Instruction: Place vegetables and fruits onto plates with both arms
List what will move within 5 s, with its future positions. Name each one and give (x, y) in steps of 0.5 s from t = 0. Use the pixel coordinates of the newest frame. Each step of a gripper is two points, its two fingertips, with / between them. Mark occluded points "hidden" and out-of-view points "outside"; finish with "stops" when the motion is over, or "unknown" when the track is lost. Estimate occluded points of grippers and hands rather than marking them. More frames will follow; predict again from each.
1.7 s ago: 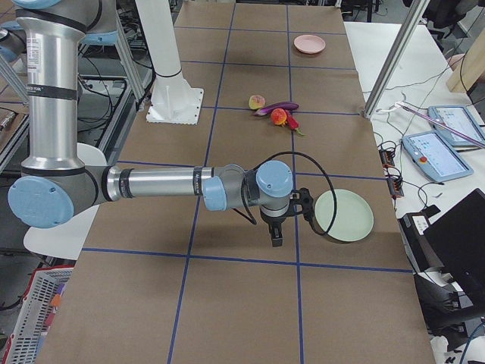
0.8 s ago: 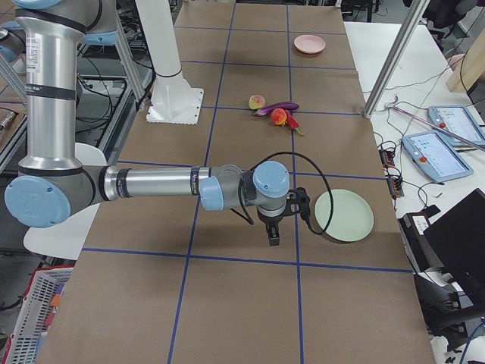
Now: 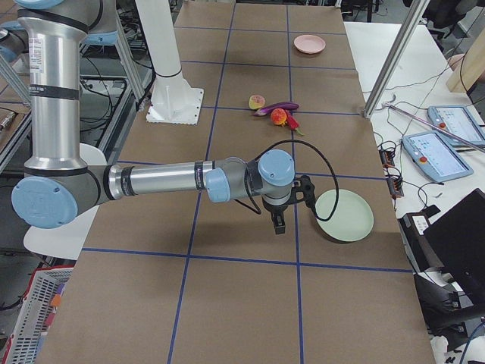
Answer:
purple eggplant: (276, 108) (276, 108) (276, 108) hidden hidden hidden hidden hidden hidden (316, 70) (319, 63)
robot's left gripper: outside/(272, 3) (274, 7)/(275, 10) (276, 30)/(279, 33) (275, 59)/(278, 65) (275, 81)/(278, 89) (277, 94)/(280, 103) (276, 101)/(279, 109) (276, 105)/(278, 111) (288, 99)/(291, 102) (313, 72)/(317, 74) (319, 57)/(322, 59)
robot's right gripper: (273, 201)/(278, 227) (272, 183)/(277, 207) (276, 153)/(276, 174) (278, 134)/(277, 153) (275, 124)/(273, 142) (272, 119)/(271, 137) (271, 118)/(270, 136) (271, 118)/(270, 136) (273, 113)/(272, 130) (282, 107)/(278, 123) (284, 104)/(278, 118)

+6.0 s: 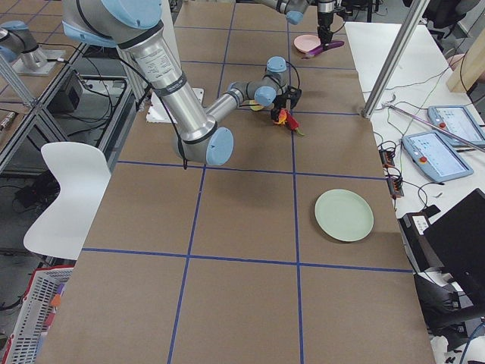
purple eggplant: (324, 48) (321, 45) (318, 41) (315, 38) stops
red pomegranate: (279, 117) (292, 121) (306, 125) (320, 130) (333, 154) (341, 191) (345, 220) (344, 226) (344, 228) (345, 226) (346, 225)
robot's left gripper: (321, 49)/(324, 51) (319, 39)/(321, 42) (314, 38)/(316, 41) (314, 34)/(316, 39) (319, 32)/(323, 40) (311, 50)/(318, 56) (302, 68)/(310, 74) (297, 78)/(307, 83) (290, 97)/(306, 100) (287, 111)/(304, 111) (282, 116)/(299, 115)
robot's right gripper: (283, 108)/(277, 121) (282, 108)/(277, 119) (298, 100)/(292, 112) (321, 122)/(316, 135) (340, 162)/(336, 176) (348, 199)/(344, 213) (349, 211)/(345, 225) (352, 203)/(348, 220) (352, 188)/(348, 205) (350, 183)/(347, 201) (349, 182)/(345, 200)

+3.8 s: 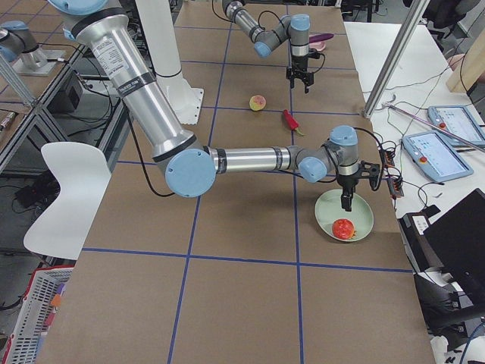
red chili pepper: (292, 122) (292, 122) (292, 122) (292, 122) (295, 119) (300, 115) (311, 93) (324, 64) (322, 56) (317, 51) (312, 47)
robot's left gripper: (293, 89)/(306, 93) (288, 106)/(305, 107) (284, 114)/(301, 113) (282, 117)/(298, 116) (287, 118)/(296, 118) (296, 114)/(300, 114) (314, 93)/(318, 94) (323, 63)/(327, 65) (320, 42)/(322, 44) (314, 36)/(315, 39) (312, 33)/(317, 38)
robot's right gripper: (353, 193)/(349, 210) (351, 185)/(348, 202) (349, 182)/(345, 201) (349, 182)/(345, 201) (348, 185)/(344, 203) (348, 184)/(344, 202) (345, 166)/(342, 184) (324, 135)/(319, 152) (306, 110)/(298, 127) (284, 94)/(275, 109) (271, 91)/(261, 104)

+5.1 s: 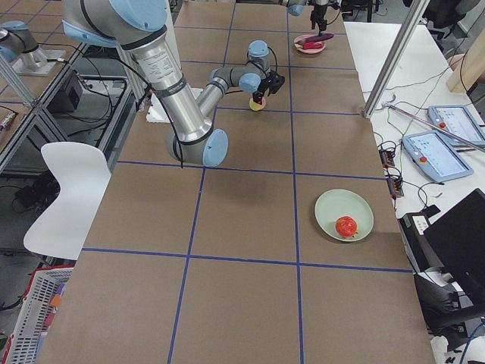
yellow-pink peach: (257, 102) (259, 101) (260, 99) (259, 100) (259, 100) (260, 100) (269, 108) (292, 135) (315, 162) (331, 183) (334, 194)
robot's right gripper: (270, 92)/(260, 104) (266, 93)/(254, 104) (263, 94)/(252, 103) (263, 94)/(252, 103) (265, 94)/(253, 103) (266, 96)/(254, 105) (268, 95)/(257, 103) (293, 108)/(283, 118) (323, 145)/(315, 157) (336, 185)/(329, 198) (339, 196)/(332, 209)

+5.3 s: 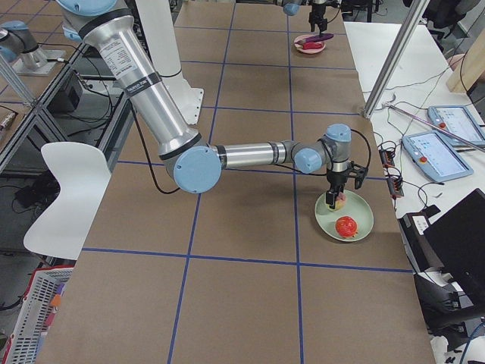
robot's left gripper: (312, 34)/(319, 39) (311, 34)/(319, 39) (307, 31)/(313, 36) (296, 25)/(297, 30) (293, 15)/(291, 21) (292, 0)/(289, 7) outside outside outside stops
robot's right gripper: (340, 195)/(332, 208) (341, 193)/(334, 207) (340, 183)/(332, 199) (318, 181)/(314, 200) (294, 182)/(295, 203) (285, 196)/(288, 220) (277, 204)/(280, 228) (279, 204)/(281, 229) (282, 205)/(284, 230) stops

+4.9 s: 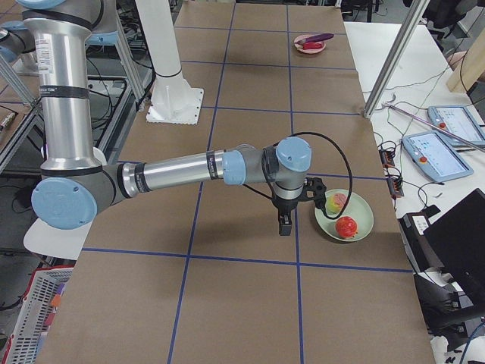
robot's right gripper: (280, 207)/(283, 232) (280, 208)/(282, 233) (278, 205)/(280, 230) (272, 201)/(274, 227) (271, 207)/(274, 232) stops

